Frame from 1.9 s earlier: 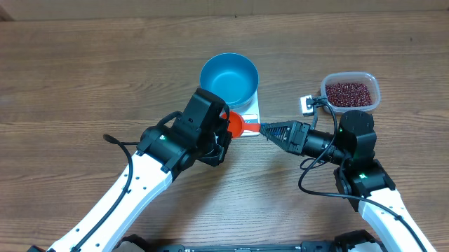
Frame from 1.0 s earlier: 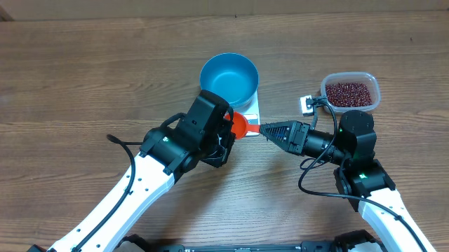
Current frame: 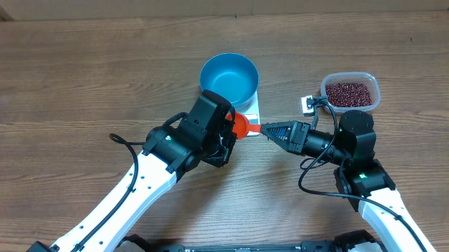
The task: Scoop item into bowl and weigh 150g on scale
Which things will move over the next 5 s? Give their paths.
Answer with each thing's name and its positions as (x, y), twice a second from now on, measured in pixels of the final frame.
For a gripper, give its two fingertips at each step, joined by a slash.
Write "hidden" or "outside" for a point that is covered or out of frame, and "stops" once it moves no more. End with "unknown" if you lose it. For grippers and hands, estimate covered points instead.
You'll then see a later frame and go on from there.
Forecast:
orange measuring scoop: (244, 126) (246, 127) (255, 132) (256, 131) (256, 131) (257, 131) (257, 131) (257, 131) (259, 132) (270, 132) (280, 131)
robot's left gripper: (233, 138)/(233, 138) (225, 158)/(236, 127) (215, 160)/(239, 137) (211, 156)/(242, 140) (209, 154)/(243, 142) (206, 152)/(241, 143) (202, 149)/(238, 143) (202, 148)/(237, 143) (201, 147)/(237, 144) (201, 147)/(237, 144) (199, 142)/(235, 139)
robot's right gripper: (264, 126)/(264, 126) (265, 127)/(265, 127) (272, 132)/(272, 132) (273, 132)/(273, 132) (274, 131)/(274, 131) (274, 131)/(274, 131) (274, 132)/(274, 132) (274, 132)/(274, 132) (274, 132)/(274, 132) (275, 134)/(275, 134) (280, 135)/(280, 135)

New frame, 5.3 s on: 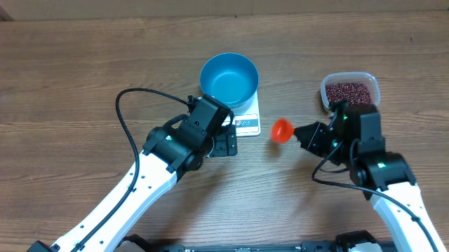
orange measuring scoop: (286, 131) (302, 122) (308, 121) stops
robot's left gripper: (198, 139)/(231, 137) (218, 131)/(218, 131) (234, 124)/(235, 124) (241, 125)/(241, 125) (243, 129)/(243, 129) (243, 128)/(243, 128) (244, 129)/(244, 129) (241, 125)/(241, 125) stops
robot's right gripper: (298, 129)/(298, 129) (313, 121)/(313, 121) stops

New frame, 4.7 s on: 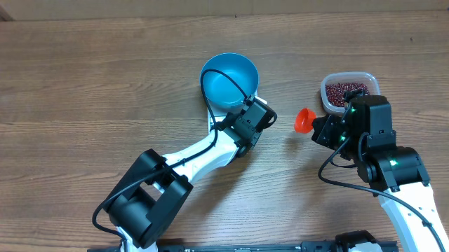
robot's left gripper: (241, 123)/(241, 123) (241, 123)/(241, 123) (239, 120)/(239, 120) (239, 120)/(239, 120) (239, 121)/(240, 121) (240, 120)/(240, 120) (240, 120)/(240, 120) (239, 121)/(239, 121) (239, 121)/(239, 121) (234, 126)/(234, 126) (215, 126)/(248, 141)

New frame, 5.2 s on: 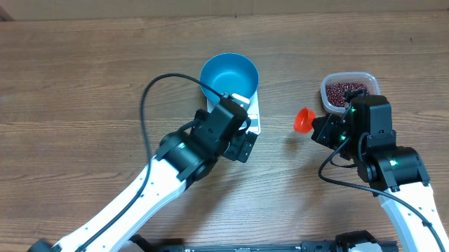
robot's left gripper: (213, 121)/(248, 136) (209, 125)/(245, 139) (203, 122)/(239, 134) (203, 119)/(239, 133) (202, 120)/(238, 133) (201, 123)/(236, 138) (197, 127)/(231, 139) (196, 128)/(230, 140) (194, 134)/(228, 145) stops

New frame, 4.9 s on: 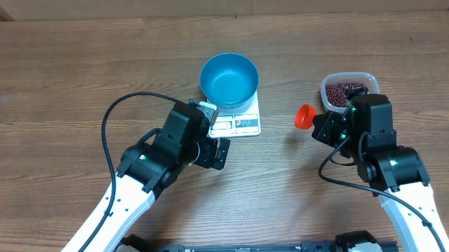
orange measuring scoop: (308, 118) (308, 118) (308, 118) (308, 118) (308, 118) (308, 118) (308, 116) (309, 115) (309, 115) (309, 116) (318, 116)
robot's left gripper: (194, 134)/(227, 145) (194, 132)/(227, 147) (195, 130)/(226, 149) (195, 129)/(225, 151) (201, 129)/(230, 153) stops

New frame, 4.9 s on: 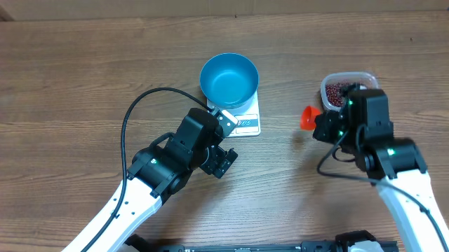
orange measuring scoop: (312, 119) (341, 106) (370, 94) (366, 91) (363, 94) (359, 94) (356, 93) (355, 94) (355, 95) (350, 95) (347, 94)
robot's right gripper: (319, 119)/(319, 119) (341, 95)/(341, 95) (376, 90)/(376, 90) (374, 87)/(374, 87) (369, 92)/(369, 92) (364, 94)/(364, 94) (358, 95)/(358, 95) (353, 99)/(353, 99) (354, 100)/(354, 100) (350, 101)/(350, 101) (346, 103)/(346, 103)

